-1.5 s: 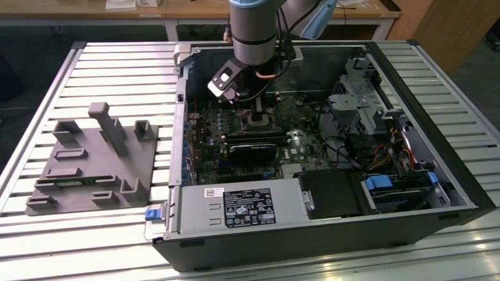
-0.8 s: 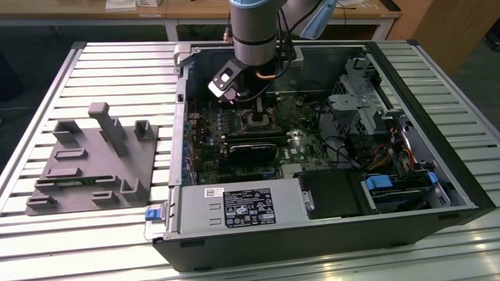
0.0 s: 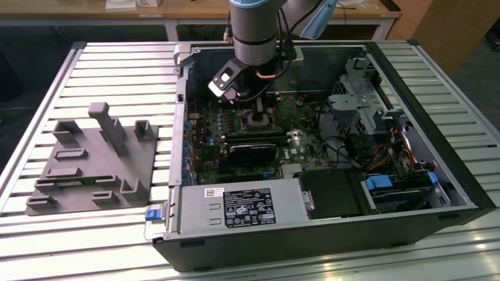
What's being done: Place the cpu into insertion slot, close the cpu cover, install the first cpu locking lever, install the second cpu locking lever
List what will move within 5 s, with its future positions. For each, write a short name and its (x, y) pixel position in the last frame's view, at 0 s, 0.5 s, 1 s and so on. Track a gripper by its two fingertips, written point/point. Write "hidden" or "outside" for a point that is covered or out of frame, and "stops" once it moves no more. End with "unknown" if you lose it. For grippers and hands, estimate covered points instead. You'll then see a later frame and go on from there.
gripper: (259, 122)/(259, 122) (259, 120)/(259, 120) (259, 116)/(259, 116) (260, 112)/(260, 112) (260, 108)/(260, 108) stops

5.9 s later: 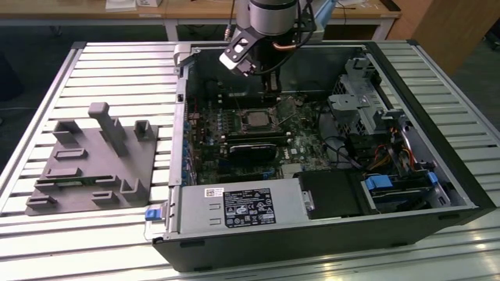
gripper: (269, 106)/(269, 106) (271, 106)/(271, 106) (271, 105)/(271, 104) (271, 104)/(271, 104) (273, 104)/(273, 104) (279, 104)/(279, 104) (286, 103)/(286, 103) (293, 103)/(293, 103) (299, 103)/(299, 102) (304, 102)/(304, 102) (304, 103)/(304, 102)

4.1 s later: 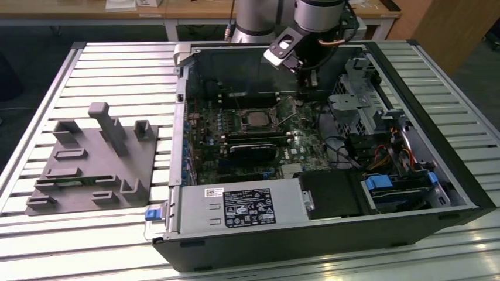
metal CPU socket cover: (285, 110) (285, 110) (285, 110) (285, 110) (285, 110) (285, 110) (284, 109) (282, 109) (279, 109) (276, 109) (273, 109)
gripper: (301, 102)/(301, 102) (304, 102)/(304, 102) (304, 103)/(304, 103) (303, 106)/(303, 105) (302, 108)/(302, 108) (300, 109)/(300, 109) (295, 110)/(295, 110) (291, 110)/(291, 110) (290, 110)/(290, 110) (286, 110)/(286, 110) (280, 111)/(280, 111)

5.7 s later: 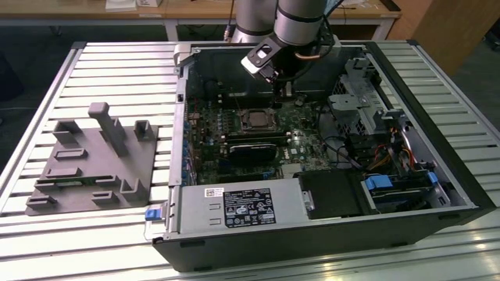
gripper: (276, 111)/(276, 111) (274, 111)/(274, 111) (271, 112)/(271, 112) (266, 113)/(266, 113) (264, 115)/(264, 115) (262, 117)/(262, 116) stops

